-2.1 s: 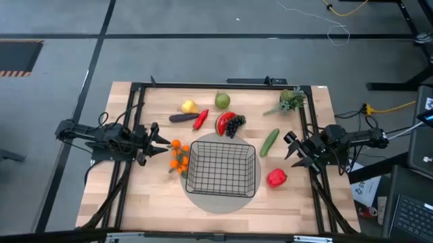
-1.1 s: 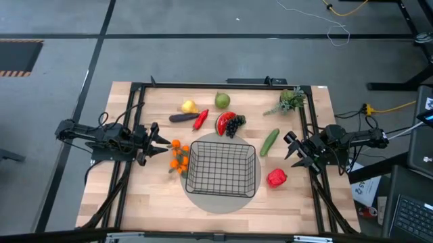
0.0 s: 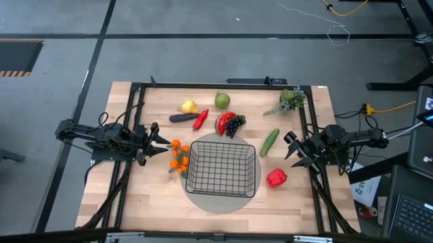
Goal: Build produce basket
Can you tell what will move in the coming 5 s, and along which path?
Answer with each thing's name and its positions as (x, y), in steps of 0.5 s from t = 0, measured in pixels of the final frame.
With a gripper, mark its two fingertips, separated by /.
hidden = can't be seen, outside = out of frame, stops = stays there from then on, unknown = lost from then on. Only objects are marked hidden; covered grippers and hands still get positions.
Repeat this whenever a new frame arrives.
robot's left gripper: (171, 144)/(169, 150) (171, 144)/(169, 150) (171, 144)/(169, 150) (171, 144)/(169, 150) (171, 144)/(169, 150) (171, 144)/(169, 150) (171, 144)/(169, 150) (171, 131)/(171, 136) stops
robot's right gripper: (291, 166)/(285, 160) (291, 166)/(285, 160) (291, 166)/(285, 160) (291, 166)/(285, 160) (291, 166)/(285, 159) (288, 162)/(284, 155) (295, 117)/(293, 112) (277, 111)/(279, 108) (277, 126)/(282, 123) (276, 140)/(281, 136) (272, 136)/(276, 133)

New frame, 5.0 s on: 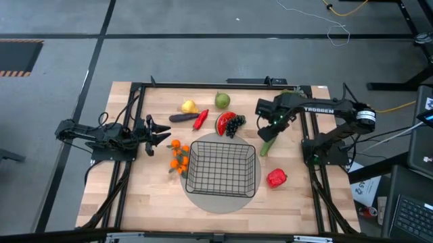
purple eggplant: (184, 117) (184, 117) (184, 117) (184, 117) (184, 117) (184, 117) (184, 117) (184, 117) (184, 117) (185, 115) (195, 122)
robot's left gripper: (171, 128)/(171, 134) (171, 128)/(171, 133) (164, 115)/(165, 119) (172, 114)/(176, 118) (172, 120)/(176, 122) (179, 115)/(184, 117) (176, 107)/(182, 115) (176, 113)/(180, 121) (175, 116)/(179, 124) (177, 121)/(179, 124) (179, 116)/(181, 119)
robot's right gripper: (272, 136)/(276, 133) (278, 139)/(282, 136) (274, 139)/(279, 135) (273, 139)/(278, 136) (268, 138)/(273, 135) (267, 137)/(271, 134) (261, 135)/(266, 132) (259, 135)/(264, 132) (257, 134)/(261, 131) (253, 132)/(257, 129) (253, 132)/(257, 129)

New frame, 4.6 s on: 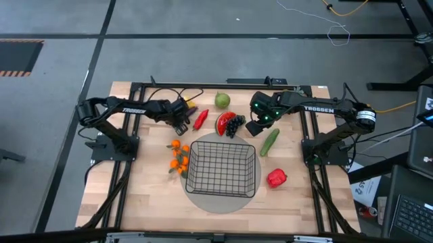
purple eggplant: (185, 115) (197, 124) (209, 134) (221, 143) (223, 152) (227, 156) (233, 157) (233, 155) (231, 154) (229, 158) (228, 162)
yellow pear: (187, 103) (186, 110) (186, 117) (185, 124) (188, 126) stops
robot's left gripper: (177, 121)/(179, 124) (183, 114)/(185, 118) (205, 120)/(206, 124) (212, 143)/(212, 149) (212, 155)/(213, 160) (217, 158)/(218, 163) (225, 155)/(225, 161) (225, 152)/(224, 159) (221, 153)/(222, 160) stops

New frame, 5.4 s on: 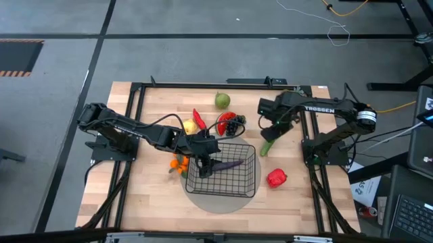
green cucumber: (269, 142) (269, 142) (269, 142) (269, 142) (269, 142) (269, 142) (269, 142) (268, 143) (267, 143) (264, 140) (262, 136)
robot's left gripper: (221, 151)/(222, 161) (221, 151)/(222, 161) (221, 149)/(222, 159) (221, 149)/(222, 159) (221, 149)/(222, 159) (221, 149)/(222, 159) (221, 149)/(222, 159) (221, 147)/(223, 157) stops
robot's right gripper: (277, 139)/(282, 136) (279, 142)/(282, 137) (270, 139)/(270, 133) (265, 132)/(267, 126) (266, 125)/(268, 119) (266, 121)/(271, 108) (270, 141)/(266, 128) (271, 145)/(267, 133) (272, 147)/(270, 136) (268, 141)/(267, 133) (266, 139)/(267, 135)

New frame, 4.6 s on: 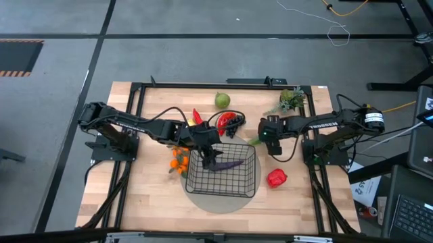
green cucumber: (263, 139) (261, 136) (252, 112) (243, 112) (239, 135) (237, 152) (236, 154) (233, 153) (230, 149) (226, 147) (222, 148)
robot's left gripper: (222, 143)/(223, 152) (221, 146)/(223, 156) (221, 146)/(223, 156) (221, 149)/(222, 158) (222, 148)/(223, 158) (229, 147)/(230, 157) (233, 145)/(233, 156) (223, 132)/(225, 143) (221, 137)/(223, 147) (222, 138)/(224, 147) (222, 141)/(223, 146)
robot's right gripper: (267, 140)/(267, 133) (266, 139)/(267, 134) (256, 114)/(259, 109) (241, 115)/(244, 111) (243, 144)/(245, 141) (241, 156)/(242, 153) (236, 156)/(237, 153) (236, 158)/(237, 155) (232, 154)/(232, 150) stops

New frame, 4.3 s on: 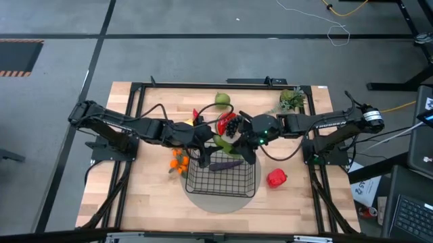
purple eggplant: (226, 165) (226, 165) (226, 165) (226, 165) (226, 169) (225, 173) stops
green cucumber: (228, 147) (224, 148) (220, 148) (216, 148) (217, 155) (218, 161) (219, 166) stops
robot's left gripper: (221, 137)/(223, 147) (222, 140)/(223, 145) (218, 142)/(219, 147) (216, 144)/(217, 150) (216, 146)/(218, 157) (215, 149)/(217, 160) (174, 137)/(179, 145) (163, 142)/(170, 148) (172, 144)/(179, 149) stops
robot's right gripper: (230, 152)/(230, 148) (229, 152)/(230, 148) (229, 153)/(230, 147) (229, 153)/(230, 147) (229, 150)/(230, 145) (227, 144)/(229, 138) stops

